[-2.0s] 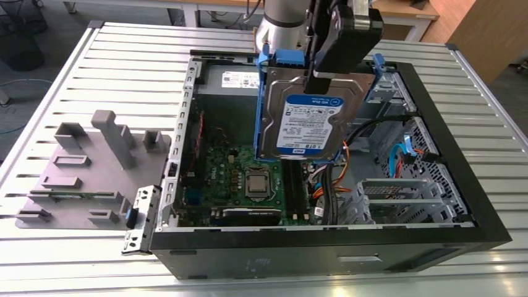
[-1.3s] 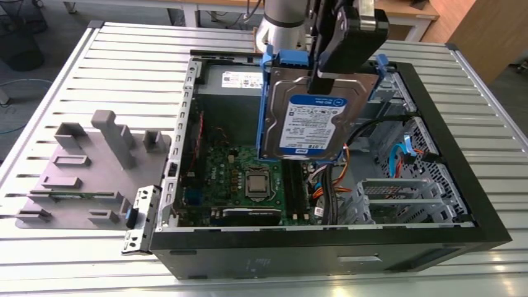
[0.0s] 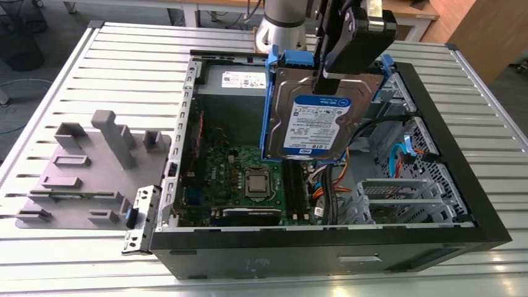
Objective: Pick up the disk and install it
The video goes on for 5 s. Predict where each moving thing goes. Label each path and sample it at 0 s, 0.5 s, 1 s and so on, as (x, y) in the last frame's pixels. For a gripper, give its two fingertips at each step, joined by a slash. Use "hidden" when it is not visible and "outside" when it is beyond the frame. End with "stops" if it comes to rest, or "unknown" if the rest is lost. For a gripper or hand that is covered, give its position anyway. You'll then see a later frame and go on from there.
hard disk in blue caddy: (318, 111) (319, 111) (322, 111) (328, 111) (332, 111) (334, 112) (334, 112) (334, 113) (335, 114) stops
black robot gripper: (324, 93)/(323, 84) (325, 93)/(324, 84) (329, 94)/(327, 84) (337, 94)/(334, 85) (341, 94)/(339, 85) (343, 94)/(340, 85) (343, 95)/(341, 86) (344, 96)/(341, 87) (344, 97)/(341, 88) stops

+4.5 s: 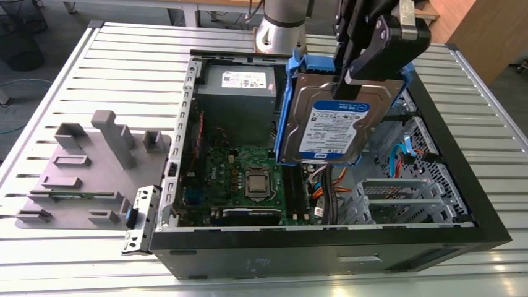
hard disk in blue caddy: (335, 116) (338, 116) (341, 116) (344, 116) (344, 116) (345, 118) (346, 121) (349, 129) (351, 137) (357, 138) (363, 138)
black robot gripper: (344, 98)/(342, 89) (348, 98)/(345, 89) (351, 99)/(349, 90) (355, 99)/(352, 90) (355, 99)/(352, 90) (356, 101)/(353, 92) (357, 105)/(355, 96) (360, 113)/(357, 103) (362, 120)/(360, 111) (369, 121)/(366, 111) (375, 122)/(372, 112)

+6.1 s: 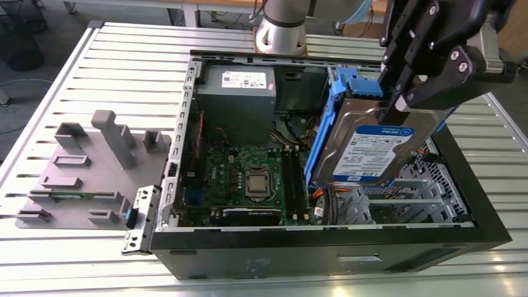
hard disk in blue caddy: (375, 139) (392, 139) (409, 139) (417, 140) (425, 140) (433, 141) (441, 141) (439, 144) (438, 147) (436, 149) (436, 150)
black robot gripper: (389, 124)/(386, 114) (409, 125)/(405, 114) (429, 125)/(425, 115) (438, 126)/(434, 115) (448, 126)/(443, 116) (457, 127)/(452, 116) (466, 127)/(461, 116) (464, 130)/(460, 120) (463, 134)/(458, 123) (461, 137)/(456, 126) (460, 138)/(455, 128)

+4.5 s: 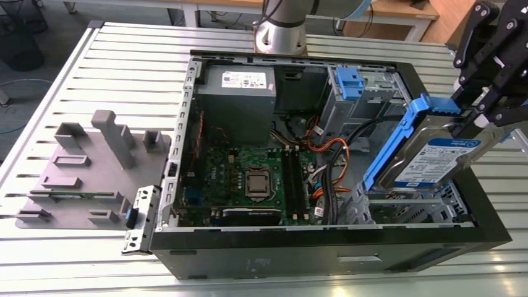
hard disk in blue caddy: (436, 149) (436, 150) (434, 152) (432, 154) (429, 157) (427, 160) (422, 164) (418, 168) (415, 172) (413, 174) (411, 175)
black robot gripper: (461, 137)/(456, 126) (460, 138)/(455, 128) (459, 140)/(454, 130) (456, 144)/(451, 134) (452, 148)/(448, 138) (449, 152)/(445, 142) (444, 157)/(440, 147) (439, 162)/(435, 153) (435, 166)/(431, 157) (433, 168)/(429, 159) (430, 171)/(426, 162)

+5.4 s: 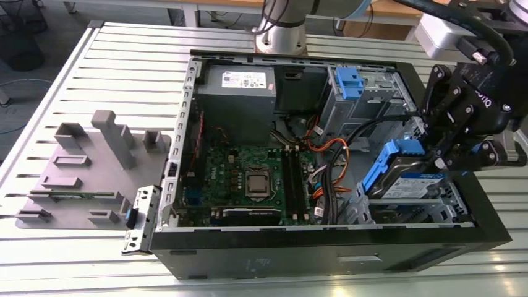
hard disk in blue caddy: (409, 177) (406, 179) (403, 183) (400, 185) (397, 188) (394, 190) (392, 192) (392, 193) (387, 197) (384, 200) (384, 200)
black robot gripper: (428, 172)/(424, 163) (424, 177)/(420, 167) (419, 181)/(416, 172) (415, 184)/(412, 175) (412, 187)/(408, 178) (409, 190)/(405, 181) (408, 191)/(404, 182) (408, 192)/(403, 181) (408, 193)/(402, 178) (408, 194)/(401, 175) (408, 194)/(400, 174)

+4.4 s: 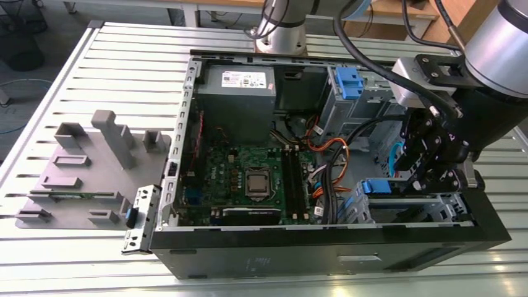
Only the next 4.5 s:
black robot gripper: (408, 194)/(401, 176) (408, 194)/(400, 174) (408, 194)/(400, 174) (408, 194)/(400, 174) (411, 191)/(403, 171) (413, 188)/(405, 168) (417, 185)/(408, 165) (422, 180)/(412, 159) stops

